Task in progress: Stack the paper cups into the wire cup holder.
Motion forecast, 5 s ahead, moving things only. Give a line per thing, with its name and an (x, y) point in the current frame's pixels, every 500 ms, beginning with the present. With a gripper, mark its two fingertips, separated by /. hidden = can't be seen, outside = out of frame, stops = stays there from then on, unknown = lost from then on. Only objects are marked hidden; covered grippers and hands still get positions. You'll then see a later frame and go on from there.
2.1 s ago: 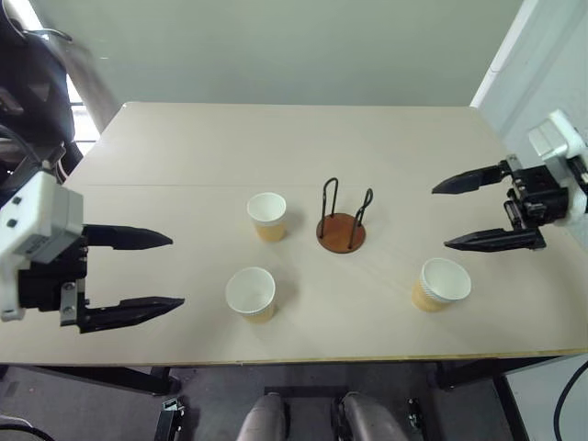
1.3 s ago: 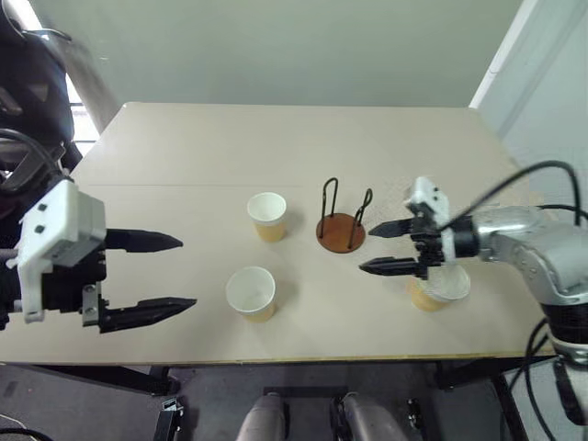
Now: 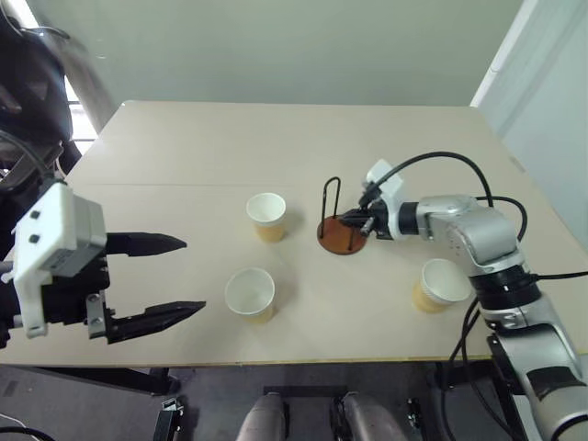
wire cup holder with wooden base: (344, 222) (339, 250) (332, 273) (327, 287) (329, 287) (332, 289) (332, 289) (332, 289) (328, 288) stops
yellow and white paper cup: (441, 285) (441, 285) (441, 285) (441, 285) (442, 286) (445, 288) (445, 288) (444, 288) (438, 268) (397, 248) (345, 244)
left gripper: (187, 244)/(207, 303) (191, 243)/(209, 303) (198, 242)/(212, 303) (203, 242)/(215, 303) (222, 234)/(226, 300) (248, 233)/(241, 304) (249, 248)/(242, 315) (245, 249)/(240, 316) (233, 243)/(232, 309) (215, 247)/(217, 311) (203, 261)/(206, 323)
right gripper: (336, 217)/(339, 220) (338, 243)/(341, 254) (336, 265)/(339, 283) (344, 273)/(355, 313) (388, 254)/(407, 306) (439, 259)/(459, 312) (434, 280)/(453, 332) (440, 294)/(446, 321) (447, 276)/(442, 288) (413, 255)/(409, 269) (366, 250)/(361, 267)

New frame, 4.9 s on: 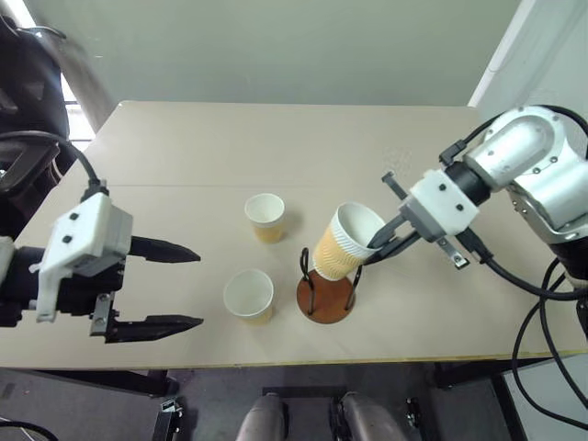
wire cup holder with wooden base: (326, 288) (326, 288) (326, 288) (327, 288) (331, 290) (329, 290) (332, 290) (332, 290) (335, 290) (341, 293) (346, 294)
yellow and white paper cup: (347, 241) (341, 255) (334, 267) (331, 275) (333, 277) (331, 278) (334, 277) (334, 277) (338, 277) (344, 280) (350, 282)
yellow and white paper cup: (248, 297) (248, 297) (248, 297) (249, 297) (252, 297) (249, 300) (250, 301) (247, 301) (257, 284) (308, 207) (341, 215)
yellow and white paper cup: (265, 218) (265, 218) (265, 218) (266, 218) (269, 217) (265, 219) (268, 219) (270, 218) (273, 218) (278, 219) (283, 219)
left gripper: (201, 258)/(204, 320) (206, 261)/(209, 325) (210, 262)/(212, 328) (216, 262)/(217, 328) (235, 272)/(225, 334) (243, 318)/(209, 378) (247, 318)/(219, 365) (244, 318)/(237, 341) (249, 293)/(254, 310) (297, 210)/(304, 235) (328, 218)/(332, 243)
right gripper: (367, 246)/(363, 264) (358, 251)/(362, 271) (348, 251)/(363, 275) (351, 234)/(379, 274) (414, 182)/(436, 243) (470, 181)/(482, 242) (471, 181)/(476, 242) (469, 187)/(472, 249) (476, 206)/(479, 269) (505, 207)/(497, 274) (507, 212)/(492, 278)

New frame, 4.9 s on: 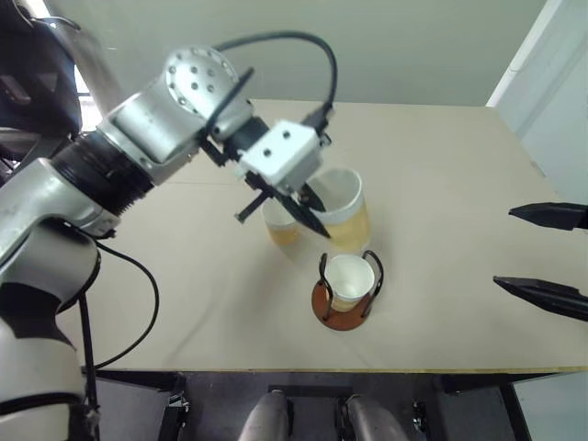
yellow and white paper cup: (339, 209) (351, 240) (348, 241) (353, 253) (359, 265) (363, 275) stops
yellow and white paper cup: (282, 220) (286, 219) (286, 219) (288, 219) (291, 219) (293, 219) (287, 215) (319, 175) (353, 206) (361, 229) (364, 248)
left gripper: (325, 211)/(331, 238) (339, 245)/(337, 265) (337, 241)/(335, 265) (323, 225)/(317, 253) (310, 209)/(299, 242) (300, 204)/(287, 239) (288, 213)/(286, 232) (307, 177)/(315, 198) (336, 205)/(340, 231) (348, 230)/(349, 251) (356, 244)/(346, 261)
right gripper: (508, 212)/(493, 278) (504, 212)/(486, 278) (502, 213)/(483, 279) (500, 211)/(482, 275) (498, 208)/(481, 271) (495, 207)/(480, 268) (498, 209)/(481, 271) (509, 206)/(491, 269) (521, 203)/(500, 266) (522, 207)/(498, 270) (520, 208)/(496, 270)

